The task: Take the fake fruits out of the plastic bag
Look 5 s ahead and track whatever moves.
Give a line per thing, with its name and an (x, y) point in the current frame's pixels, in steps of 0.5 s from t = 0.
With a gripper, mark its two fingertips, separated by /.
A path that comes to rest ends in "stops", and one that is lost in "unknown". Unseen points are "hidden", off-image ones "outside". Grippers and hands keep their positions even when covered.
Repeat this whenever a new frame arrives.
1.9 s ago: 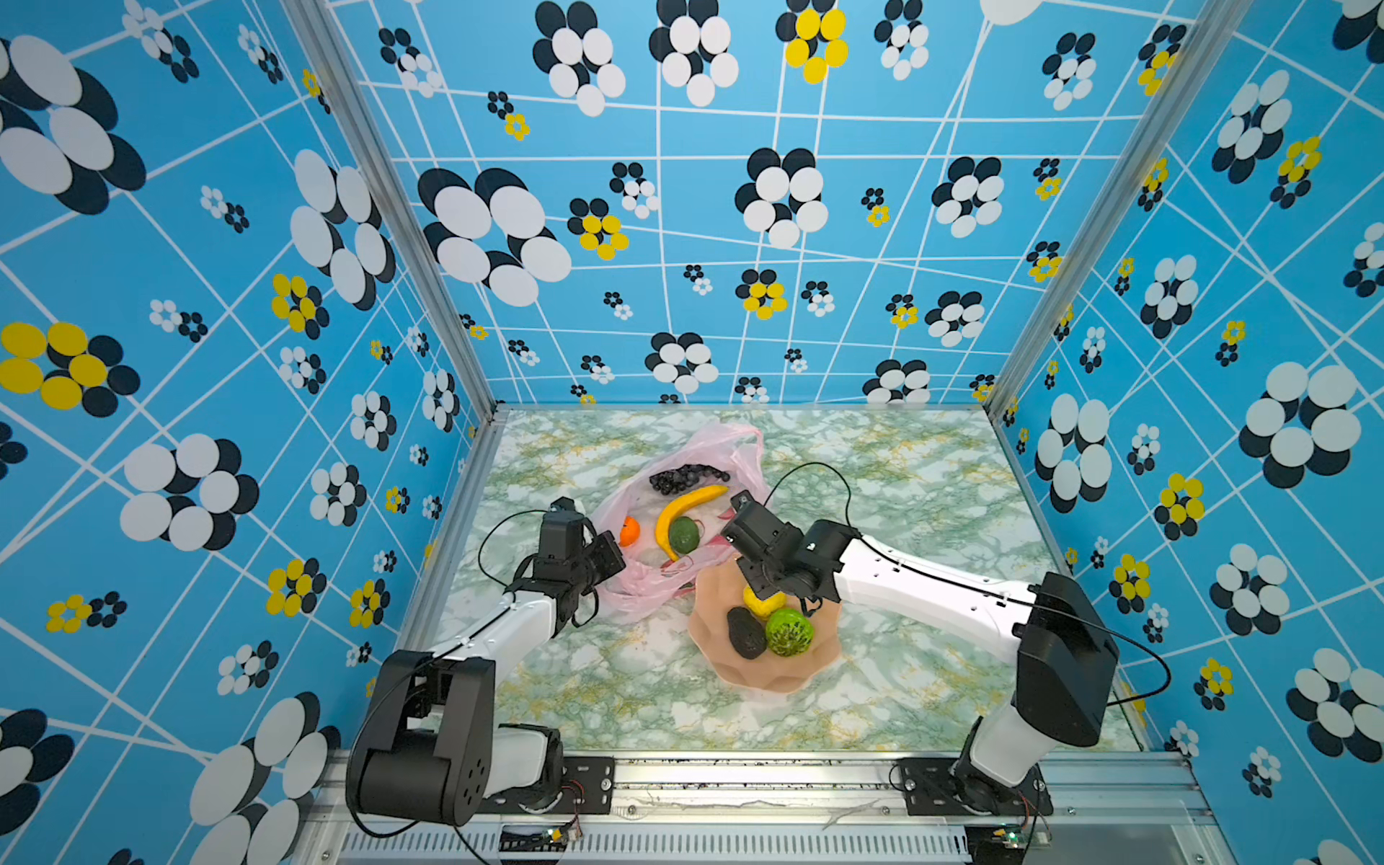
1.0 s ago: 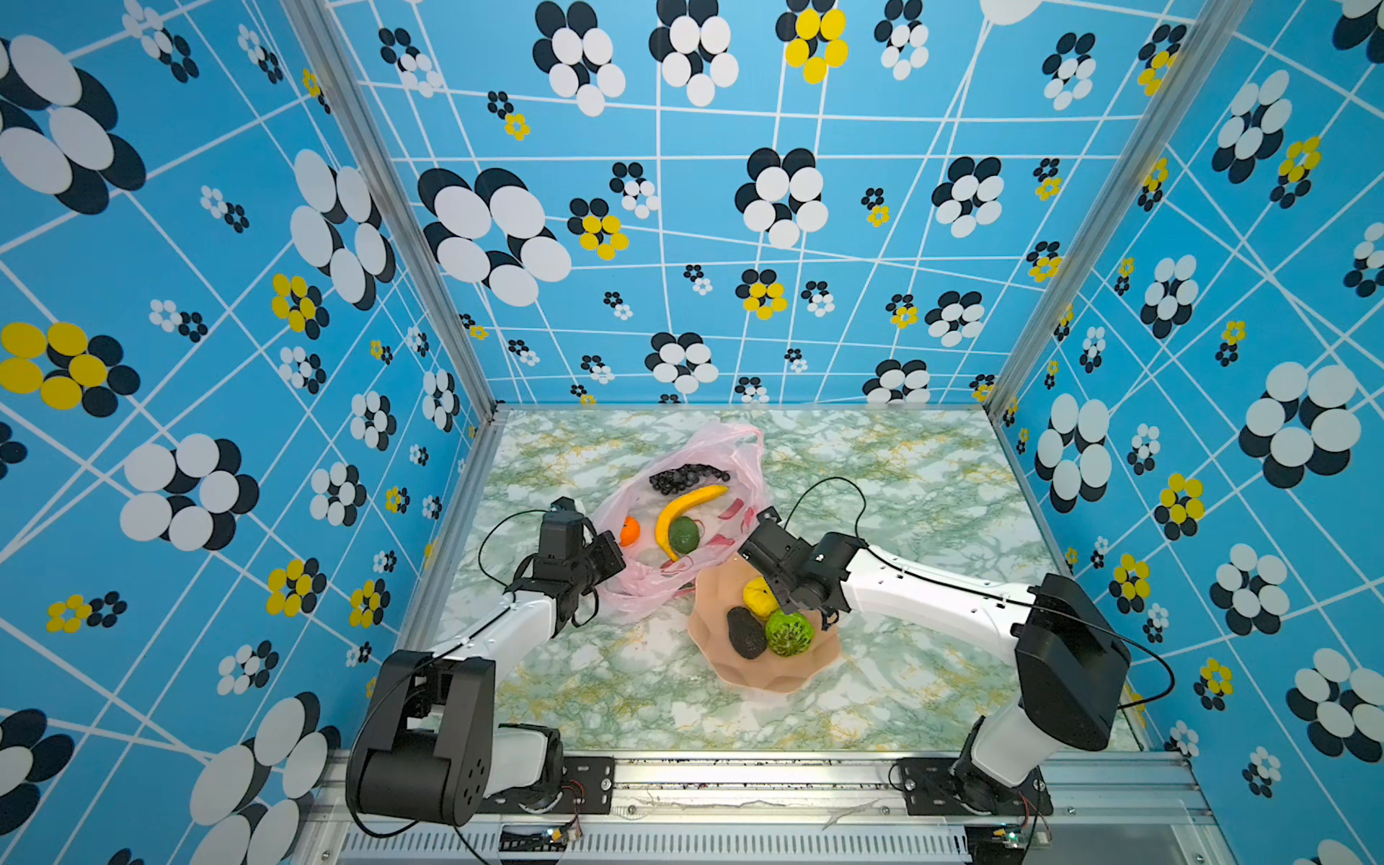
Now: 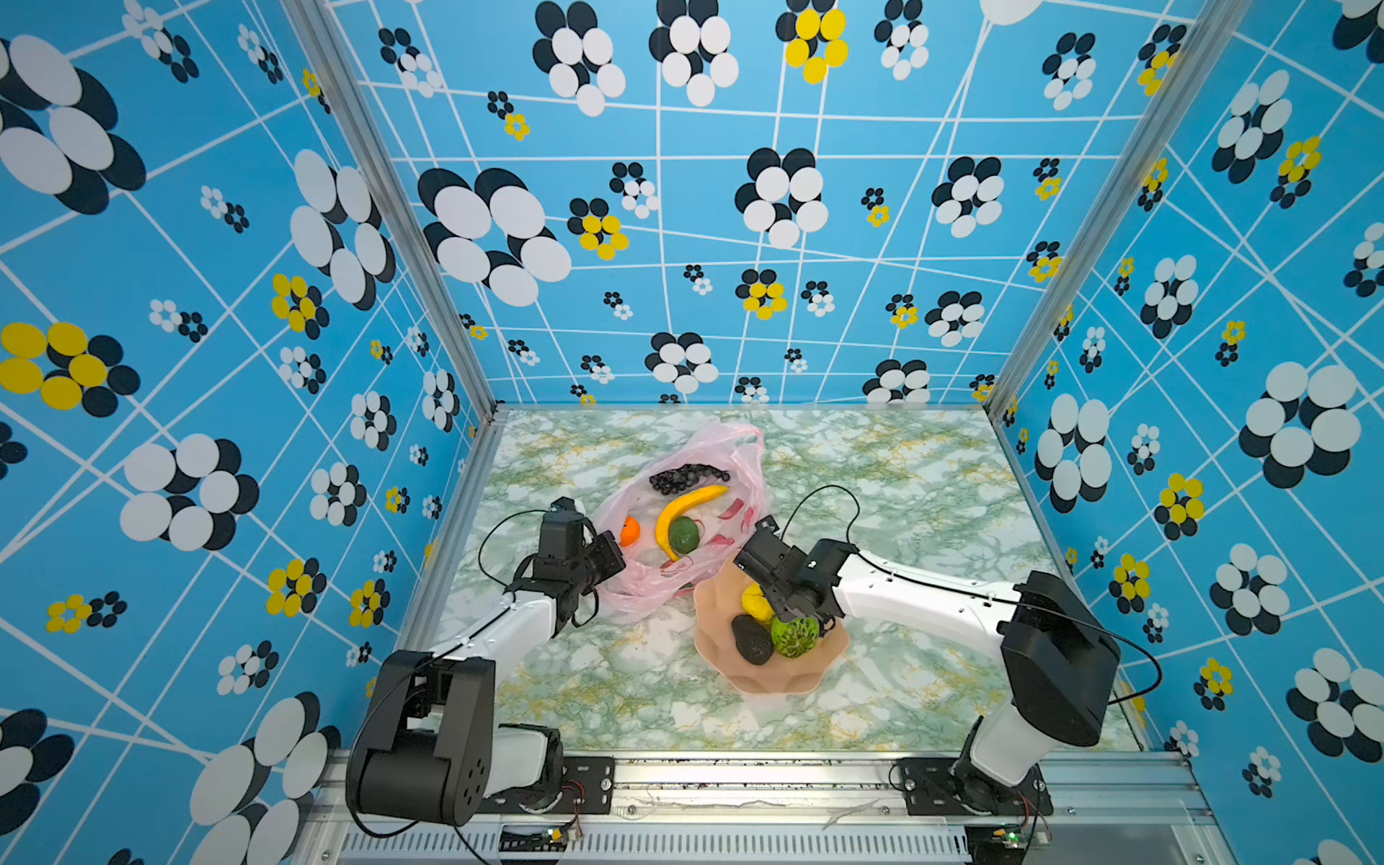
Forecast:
robot's right gripper: (783, 592)/(817, 572) (776, 592)/(816, 569) (775, 581)/(818, 561) (785, 585)/(817, 574) (772, 597)/(799, 589) (769, 596)/(798, 587) (690, 534)/(720, 526) (665, 533)/(696, 524) (671, 537)/(702, 528) stops

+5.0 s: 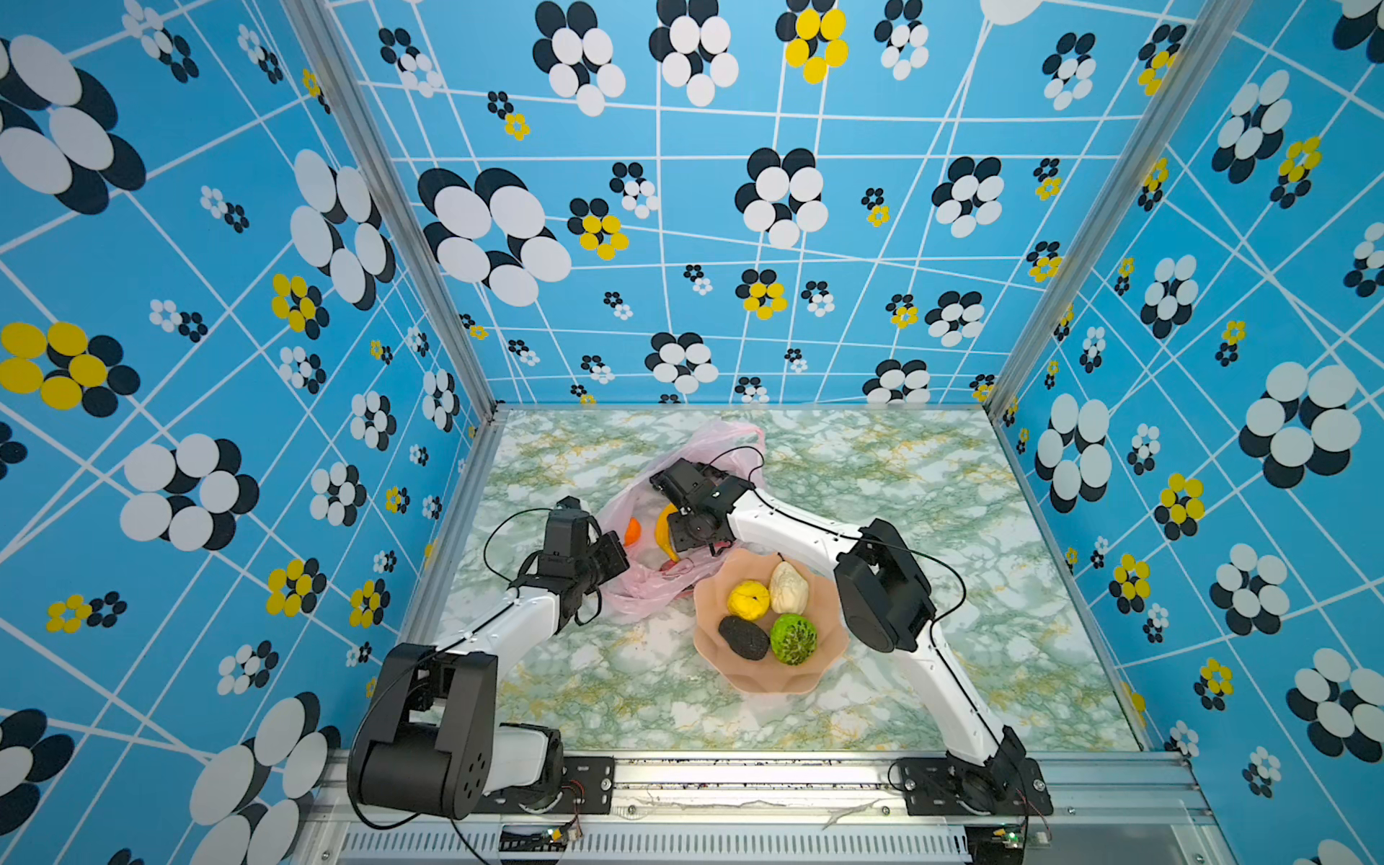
robot's right gripper: (678, 535)/(703, 527) (675, 521)/(701, 513) (688, 534)/(714, 523) (732, 613)/(757, 595) (769, 665)/(791, 643) (778, 687)/(798, 663) (774, 688)/(793, 664) (768, 685)/(791, 657) (770, 682)/(794, 655) (766, 678)/(788, 653) (724, 620)/(756, 592)

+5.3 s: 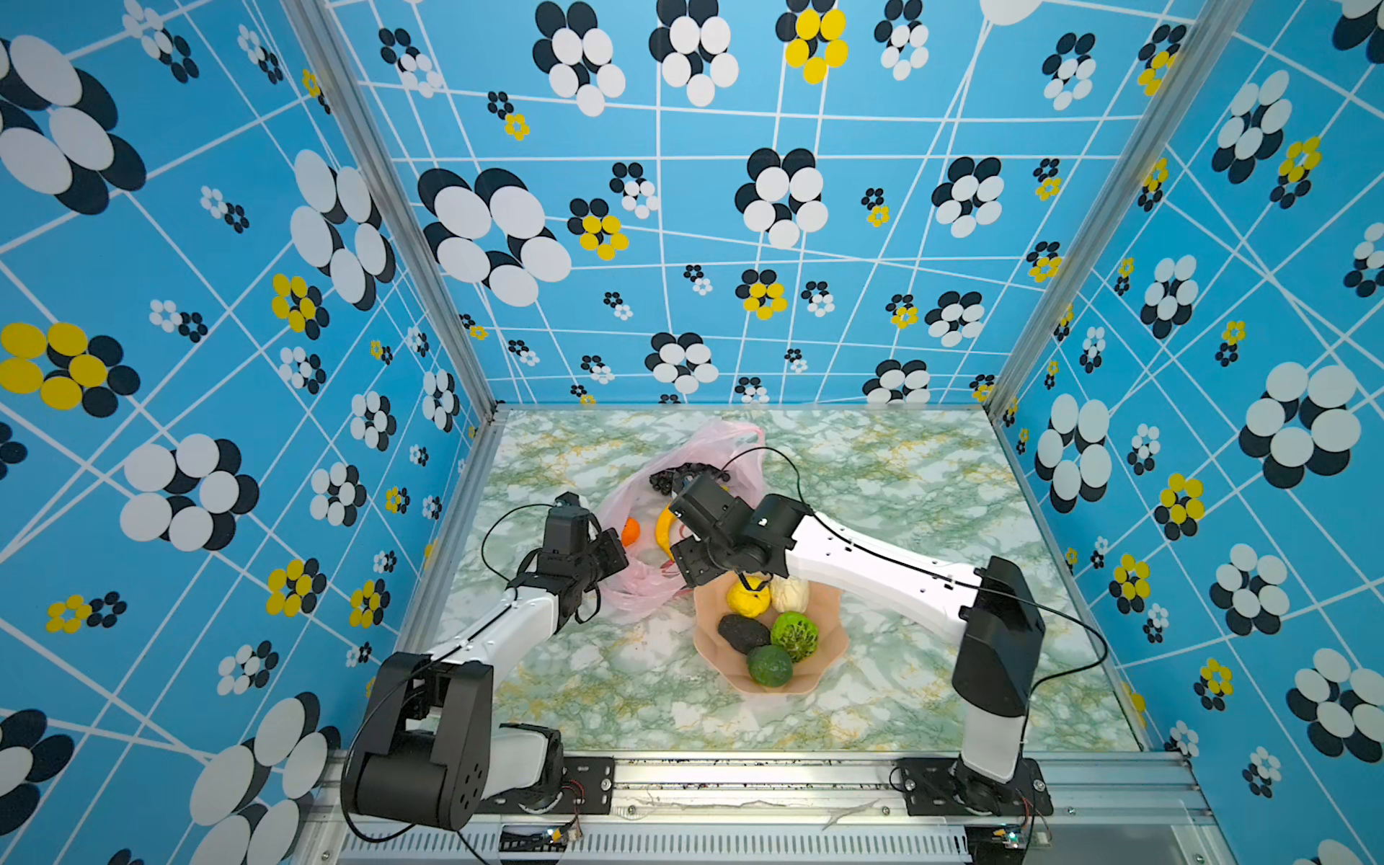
small orange: (627, 532) (627, 532) hidden hidden hidden hidden hidden (646, 531) (689, 544) hidden hidden
robot's right gripper: (681, 562)/(716, 542) (634, 530)/(665, 519) (612, 534)/(634, 520) (603, 527)/(621, 512) (605, 519)/(611, 514) (612, 517)/(612, 517) (621, 514)/(622, 514) (635, 509)/(635, 508) (681, 517)/(681, 517) (733, 576)/(733, 576) (750, 594)/(751, 594)

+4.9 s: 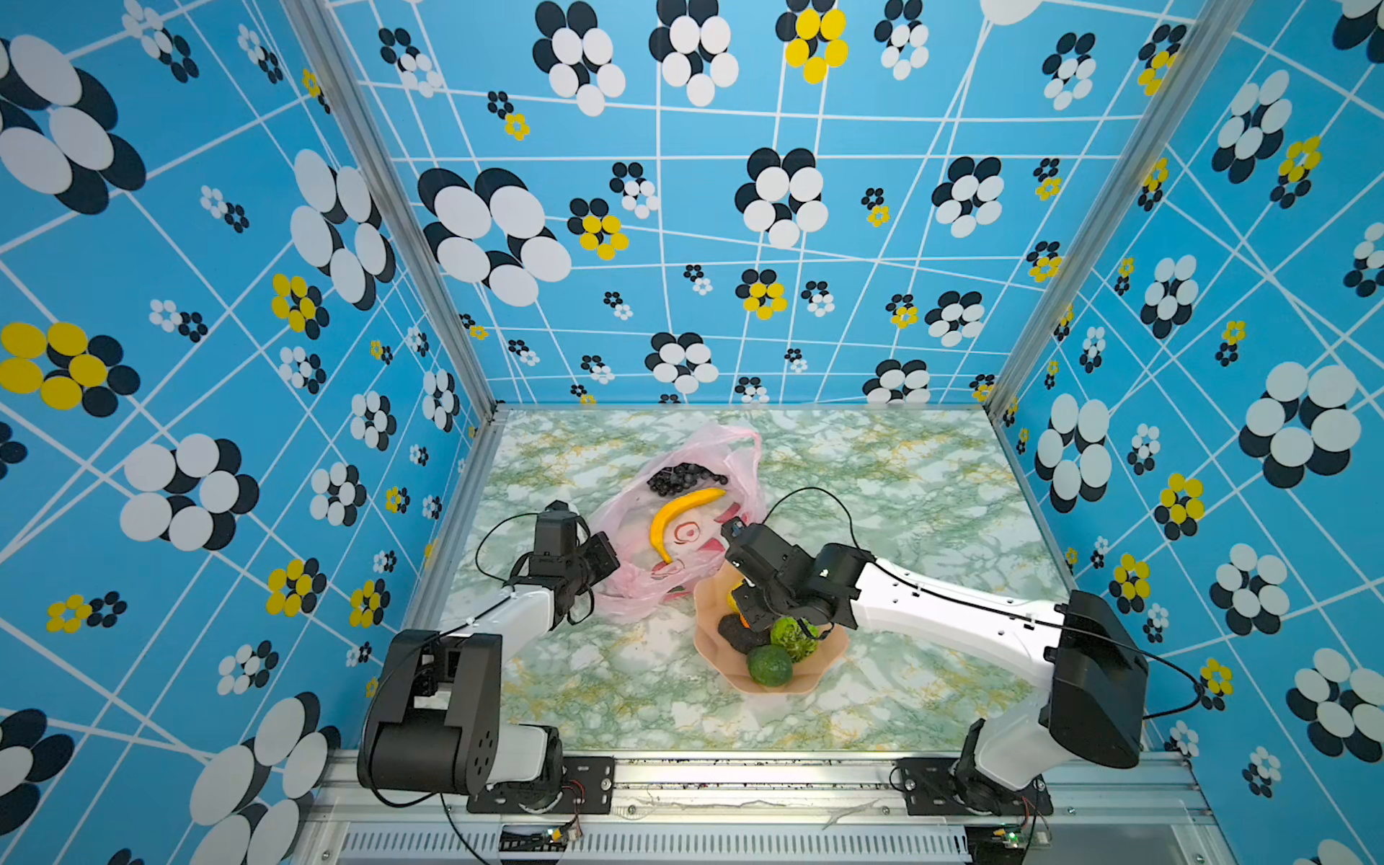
robot's right gripper: (749, 592)/(749, 592) (754, 600)/(755, 600) (751, 601)/(754, 598) (746, 604)/(760, 594) (715, 558)/(749, 543) (654, 509)/(694, 509) (646, 508)/(683, 514) (647, 520)/(681, 526) (659, 523)/(680, 526) (661, 522)/(674, 524) (648, 507)/(661, 509)

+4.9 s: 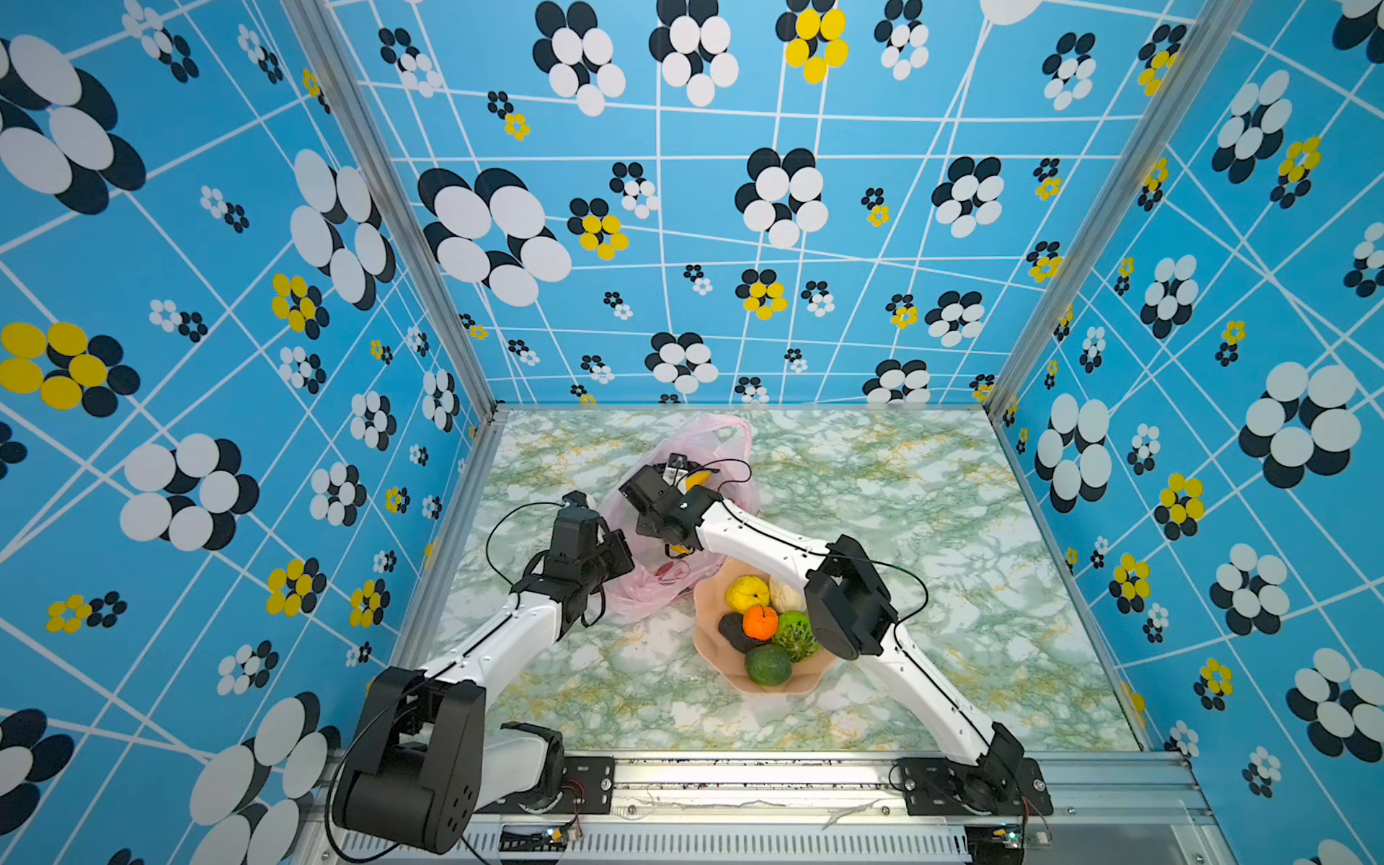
yellow banana: (672, 513) (671, 509) (679, 532) (690, 575) (704, 617) (724, 644) stops
robot's right gripper: (655, 515)/(668, 517) (640, 506)/(653, 508) (653, 536)/(667, 536) (662, 586)/(676, 580) (689, 646)/(702, 637) (708, 663)/(721, 654) (710, 658)/(723, 649) (712, 657)/(726, 648) (711, 657)/(730, 645) (709, 659)/(734, 644) (701, 632)/(732, 614)

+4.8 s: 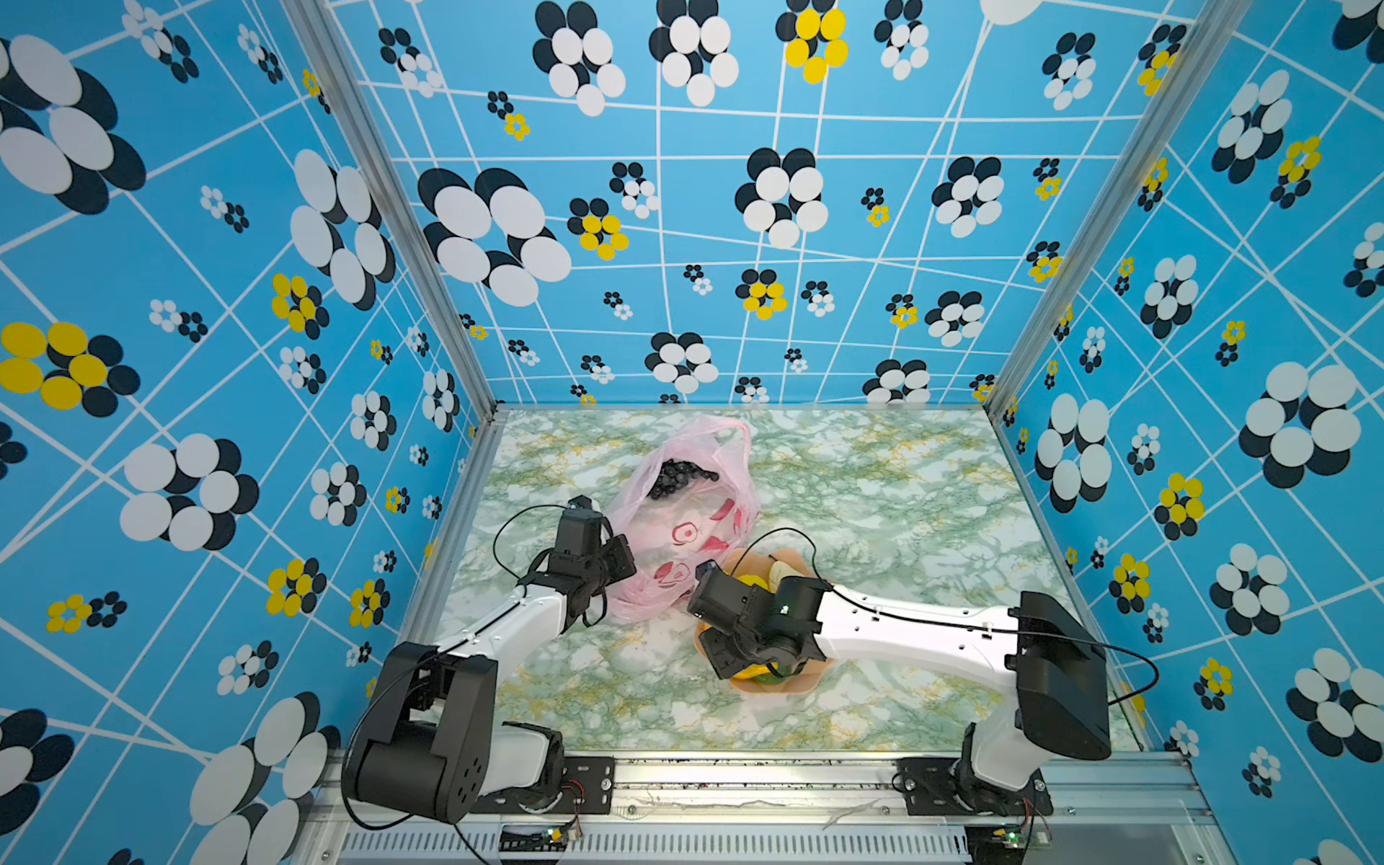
dark grape bunch: (679, 478) (678, 481) (676, 484) (673, 484) (672, 487) (670, 491) (670, 494) (670, 495) (671, 496) (674, 502) (671, 511)
robot's left gripper: (624, 549)/(624, 549) (622, 538)/(622, 538) (602, 535)/(602, 535) (604, 535)/(604, 535) (604, 531)/(604, 531) (602, 530)/(603, 530) (602, 530)/(603, 530) (602, 531)/(603, 531) (603, 535)/(603, 535) stops
robot's right gripper: (709, 654)/(736, 638) (688, 569)/(720, 557) (652, 503)/(675, 490) (642, 486)/(658, 472) (648, 484)/(659, 474) (648, 489)/(655, 481) (645, 498)/(651, 491) (654, 486)/(654, 485) stops

